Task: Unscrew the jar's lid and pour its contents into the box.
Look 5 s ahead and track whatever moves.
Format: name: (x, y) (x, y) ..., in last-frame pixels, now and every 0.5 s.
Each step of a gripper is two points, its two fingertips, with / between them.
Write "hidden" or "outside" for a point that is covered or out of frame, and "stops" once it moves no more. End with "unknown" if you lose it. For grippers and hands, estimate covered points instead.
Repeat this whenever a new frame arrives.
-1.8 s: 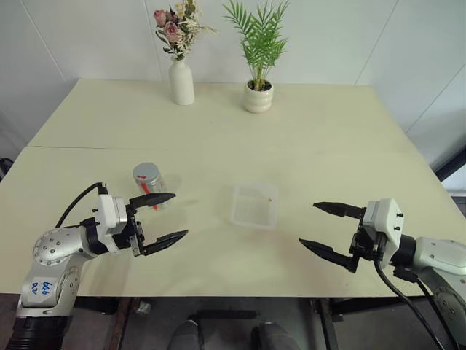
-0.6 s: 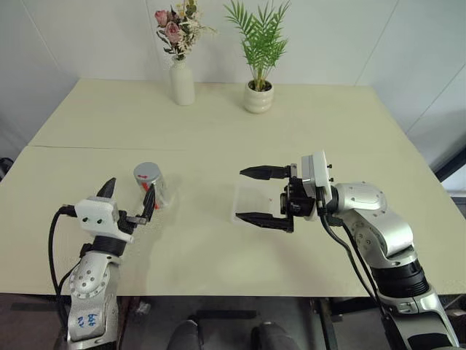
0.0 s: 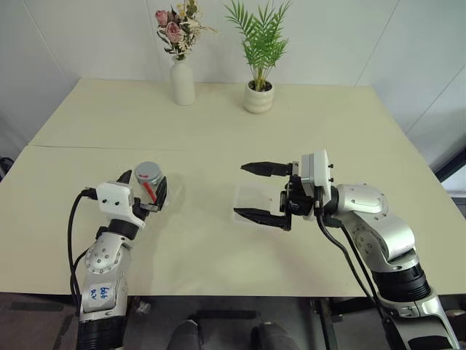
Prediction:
silver jar with red stripe: (154, 187) (154, 187) (156, 187) (174, 186) (209, 186) (226, 185) (229, 184) (231, 183) (233, 191) (236, 199) (236, 200)
gray lid with red arrow: (147, 172) (147, 172) (149, 172) (170, 172) (206, 170) (225, 168) (228, 167) (231, 165) (234, 173) (238, 181) (238, 182)
left gripper: (131, 170)/(165, 176) (136, 171)/(169, 177) (141, 173)/(171, 177) (162, 172)/(186, 180) (199, 168)/(217, 188) (218, 166)/(230, 192) (221, 165)/(234, 190) (224, 162)/(236, 189) (232, 169)/(241, 198) (239, 175)/(245, 206) (239, 177)/(245, 208)
right gripper: (240, 167)/(233, 209) (241, 166)/(233, 208) (242, 165)/(233, 207) (234, 160)/(221, 200) (218, 152)/(202, 187) (221, 147)/(200, 178) (229, 147)/(206, 173) (228, 153)/(212, 172) (226, 161)/(218, 184) (225, 169)/(224, 197) (223, 170)/(219, 203)

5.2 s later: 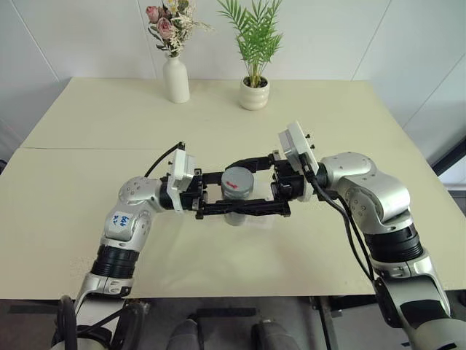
right gripper: (224, 169)/(216, 203) (236, 150)/(229, 187) (224, 155)/(215, 193) (224, 156)/(213, 191) (230, 155)/(219, 190) (255, 154)/(243, 187) (266, 151)/(254, 182) (243, 150)/(233, 185) (237, 153)/(226, 188) (230, 156)/(220, 191) (234, 158)/(223, 192)

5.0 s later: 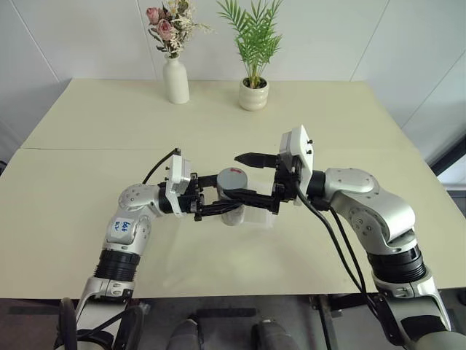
right gripper: (234, 158)/(223, 192) (245, 160)/(234, 192) (270, 160)/(258, 189) (264, 164)/(252, 193) (242, 164)/(232, 195) (224, 162)/(214, 195) (229, 157)/(218, 190) (234, 157)/(224, 190) (236, 160)/(226, 192) (231, 162)/(221, 194) (227, 165)/(219, 190)

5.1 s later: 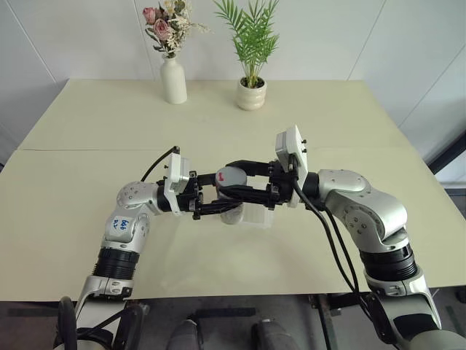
silver jar with red stripe: (232, 198) (231, 198) (227, 193) (222, 185) (219, 182) (215, 177) (210, 161) (209, 123) (264, 97) (269, 136) (276, 137)
gray lid with red arrow: (231, 179) (235, 142) (287, 171) (337, 211) (335, 208) (334, 207) (337, 209) (337, 209) (342, 210) (338, 206) (337, 206)
left gripper: (233, 176)/(242, 203) (232, 177)/(242, 203) (228, 172)/(239, 198) (222, 166)/(234, 190) (217, 162)/(231, 186) (211, 157)/(226, 180) (207, 143)/(222, 165) (213, 109)/(224, 133) (262, 78)/(276, 90) (267, 127)/(283, 139) (275, 131)/(290, 143)
right gripper: (226, 166)/(219, 190) (229, 128)/(221, 153) (284, 161)/(273, 177) (338, 203)/(323, 210) (327, 188)/(311, 205) (314, 171)/(299, 200) (311, 178)/(302, 210) (320, 182)/(308, 211) (317, 173)/(302, 201) (314, 168)/(297, 195) (313, 169)/(296, 195)

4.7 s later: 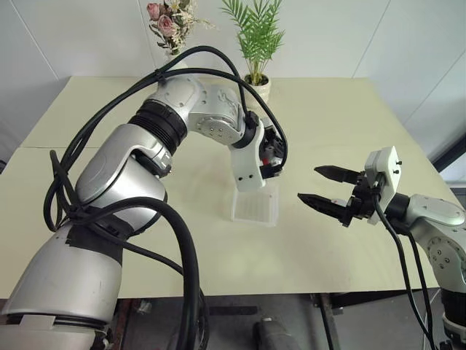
silver jar with red stripe: (271, 140) (279, 135) (267, 119) (218, 103) (168, 124) (160, 134) (232, 86) (277, 96) (265, 136) (215, 144) (165, 152)
left gripper: (270, 131)/(285, 143) (278, 132)/(294, 143) (268, 111)/(284, 121) (213, 91)/(234, 101) (154, 113)/(179, 117) (146, 120)/(171, 125) (228, 74)/(252, 81) (278, 90)/(297, 98) (263, 134)/(279, 143) (208, 139)/(227, 144) (153, 144)/(175, 145)
right gripper: (314, 169)/(297, 195) (312, 170)/(296, 195) (311, 171)/(294, 196) (310, 175)/(294, 200) (315, 179)/(299, 204) (326, 185)/(312, 212) (329, 182)/(314, 211) (325, 176)/(308, 204) (319, 174)/(302, 201) (303, 173)/(289, 202) (287, 172)/(277, 203)

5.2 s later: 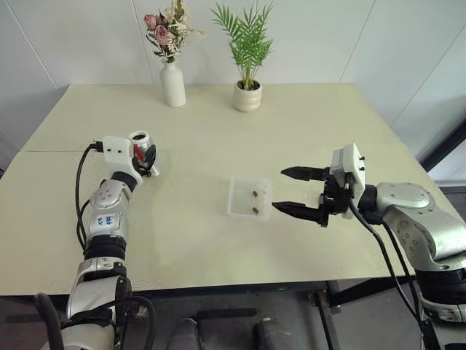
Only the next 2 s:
silver jar with red stripe: (145, 155) (136, 161) (135, 163) stops
left gripper: (131, 146)/(154, 145) (121, 153)/(145, 152) (110, 147)/(142, 154) (133, 167)/(157, 191) (158, 183)/(172, 218)
right gripper: (281, 171)/(272, 203) (280, 166)/(269, 198) (281, 167)/(270, 199) (303, 172)/(292, 207) (321, 178)/(312, 214)

